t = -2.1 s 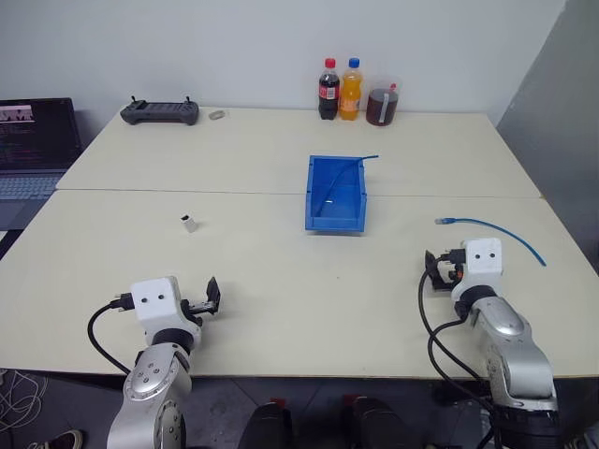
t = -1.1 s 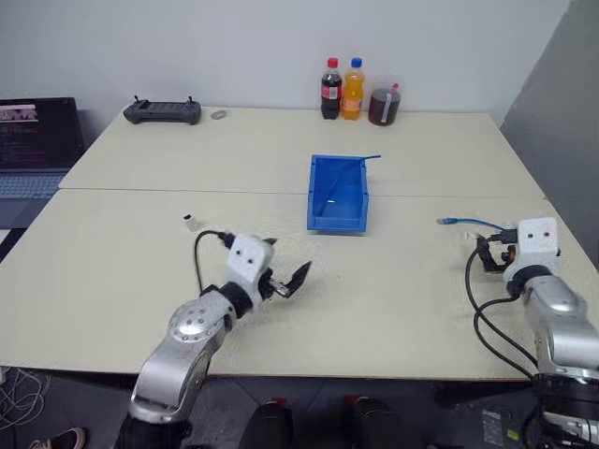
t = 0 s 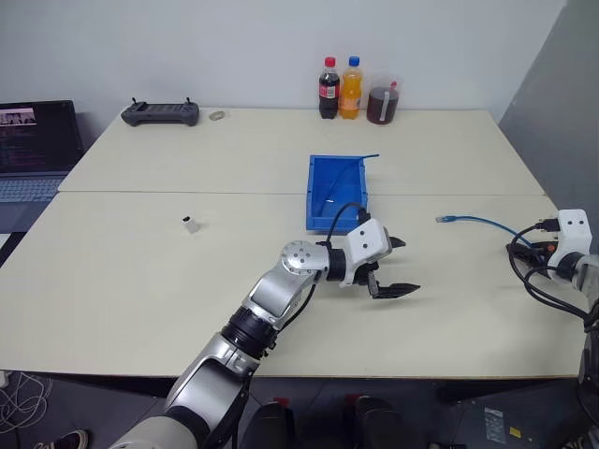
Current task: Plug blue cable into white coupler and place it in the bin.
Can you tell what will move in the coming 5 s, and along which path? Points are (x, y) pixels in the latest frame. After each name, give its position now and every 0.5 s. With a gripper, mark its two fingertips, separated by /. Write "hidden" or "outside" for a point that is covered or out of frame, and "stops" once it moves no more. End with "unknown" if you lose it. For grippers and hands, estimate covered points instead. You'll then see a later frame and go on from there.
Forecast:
blue network cable: (492, 230) (482, 224) (461, 230) (324, 238) (293, 267) (289, 268) (289, 268) (289, 268) (289, 268) (292, 266) (324, 246)
left gripper: (406, 244)/(420, 286) (408, 239)/(422, 282) (350, 250)/(370, 290) (254, 311)/(289, 340) (226, 322)/(271, 335) (231, 316)/(274, 331) (230, 305)/(266, 322) (228, 292)/(254, 312) (226, 279)/(241, 302) (239, 281)/(247, 293) (273, 273)/(277, 277)
right gripper: (507, 246)/(530, 241) (514, 246)/(518, 244) (502, 254)/(504, 252) (358, 246)/(359, 243) (331, 272)/(332, 269) (324, 273)/(328, 267) (331, 279)/(340, 264) (339, 286)/(349, 262) (348, 292)/(358, 261) (348, 282)/(361, 255) (343, 277)/(356, 256)

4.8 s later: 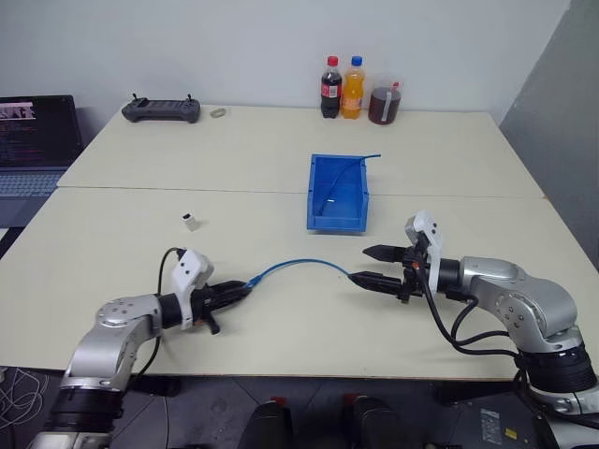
blue network cable: (294, 266) (369, 216) (402, 224) (409, 230) (408, 229) (407, 227) (414, 219) (419, 208) (417, 202) (417, 200) (421, 203)
left gripper: (249, 283)/(252, 289) (310, 257)/(314, 259) (333, 265)/(337, 268) (338, 271)/(341, 274) (338, 271)/(342, 275) (336, 271)/(341, 275) (309, 277)/(328, 295) (202, 258)/(243, 261) (175, 238)/(219, 230) (176, 230)/(208, 218) (186, 228)/(202, 222)
right gripper: (348, 276)/(362, 251) (336, 278)/(347, 263) (335, 263)/(341, 257) (336, 266)/(339, 262) (337, 268)/(340, 264) (338, 266)/(340, 262) (346, 259)/(349, 255) (351, 248)/(354, 245) stops

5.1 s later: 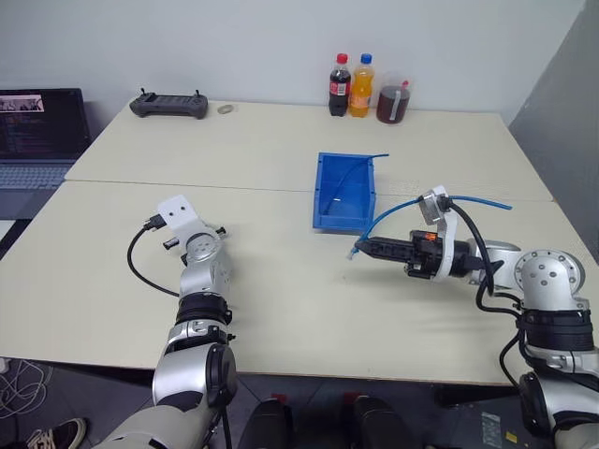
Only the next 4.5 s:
blue network cable: (422, 204) (417, 203) (387, 202) (374, 219) (368, 232) (364, 239) (358, 244) (353, 250) (358, 241) (386, 145)
white coupler: hidden hidden (307, 298) (307, 299) (308, 299) (308, 299) (307, 300) (305, 300) (308, 297) (321, 206)
left gripper: (188, 228)/(201, 224) (194, 233)/(208, 230) (290, 284)/(298, 297) (310, 295)/(316, 311) (311, 295)/(316, 311) (311, 295)/(316, 311) (310, 295)/(316, 310) (308, 295)/(314, 310) (305, 281)/(312, 306) (279, 218)/(312, 242)
right gripper: (355, 245)/(358, 241) (350, 246)/(353, 242) (321, 255)/(325, 249) (313, 277)/(316, 269) (309, 287)/(313, 278) (307, 292)/(311, 283) (304, 295)/(308, 285) (300, 297)/(304, 287) (305, 292)/(309, 283) (325, 190)/(328, 185)

